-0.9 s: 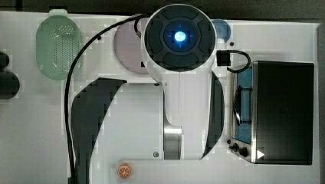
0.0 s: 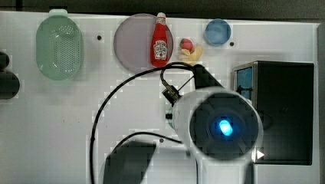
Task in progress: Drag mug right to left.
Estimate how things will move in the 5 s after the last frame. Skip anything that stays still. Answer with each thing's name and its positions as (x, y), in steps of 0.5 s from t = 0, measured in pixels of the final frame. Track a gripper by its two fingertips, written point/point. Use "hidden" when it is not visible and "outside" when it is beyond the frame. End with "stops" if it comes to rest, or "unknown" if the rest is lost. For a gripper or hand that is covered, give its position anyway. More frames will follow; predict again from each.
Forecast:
green mug: (182, 116) hidden hidden hidden (182, 116) (174, 116) (162, 115) (146, 115) (128, 113) (111, 111) (96, 111)
gripper: (198, 123)/(174, 98) (186, 122)/(164, 110) (184, 117)/(162, 114) (182, 117)/(164, 116) (173, 120)/(165, 119) (164, 115)/(157, 115) (151, 114)/(144, 114) (134, 114)/(127, 114) (118, 112)/(111, 112) (100, 112)/(93, 112) (81, 110)/(74, 109)

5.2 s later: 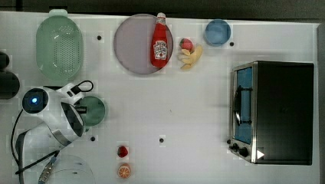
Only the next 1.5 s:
gripper: (80, 111)/(72, 111) (93, 123)/(72, 122) (105, 92)/(74, 81) (209, 87)/(182, 57)

